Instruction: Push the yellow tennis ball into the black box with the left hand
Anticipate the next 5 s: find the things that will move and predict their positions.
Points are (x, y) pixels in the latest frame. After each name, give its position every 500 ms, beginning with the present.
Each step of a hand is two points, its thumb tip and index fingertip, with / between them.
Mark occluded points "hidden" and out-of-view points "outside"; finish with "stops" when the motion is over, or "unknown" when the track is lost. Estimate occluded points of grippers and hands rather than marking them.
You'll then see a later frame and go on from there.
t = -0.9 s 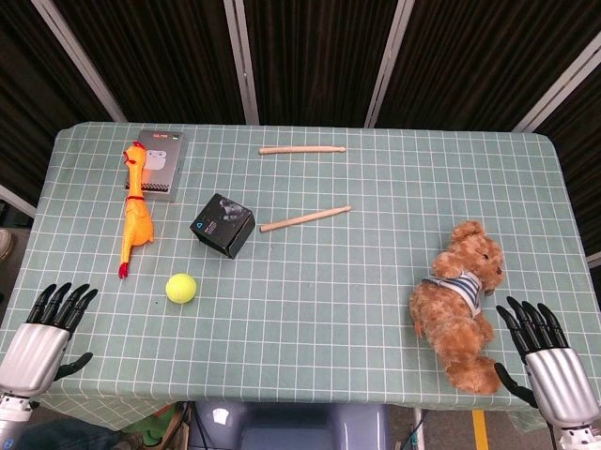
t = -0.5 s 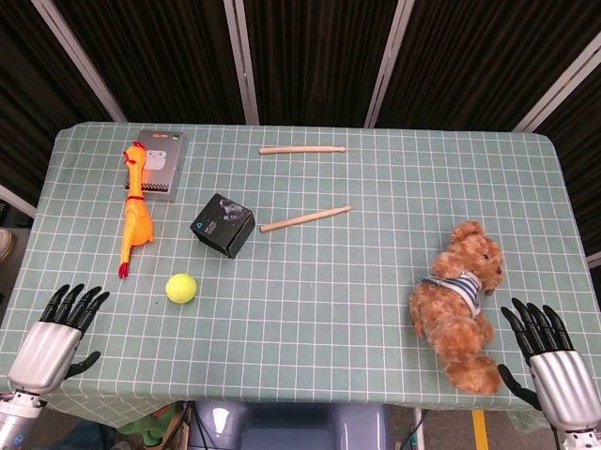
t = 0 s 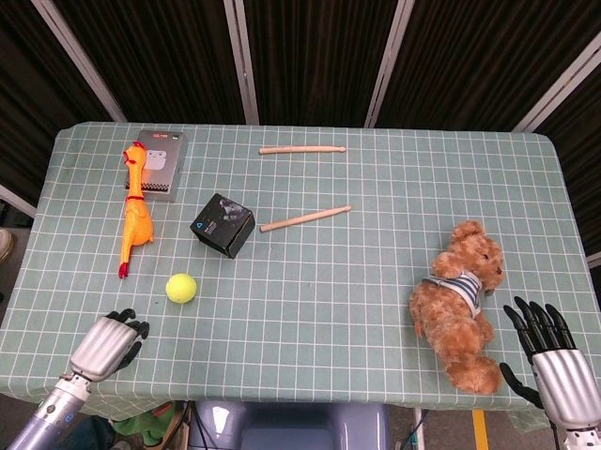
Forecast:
yellow tennis ball: (181, 288) (181, 288) (181, 288) (186, 277) (193, 265) (193, 267) (196, 258) (208, 247) (216, 238) hidden hidden
left robot hand: (139, 344)/(145, 335) (157, 338)/(161, 330) (167, 331)/(173, 322) (176, 319)/(184, 306) (183, 309)/(192, 294) (178, 305)/(188, 291) (186, 294)/(195, 279) (194, 285)/(204, 272) (193, 279)/(208, 258) (193, 274)/(208, 245) (177, 298)/(197, 252)
right robot hand: (502, 365)/(505, 307) (505, 364)/(509, 305) (506, 363)/(511, 304) (508, 364)/(514, 304) stops

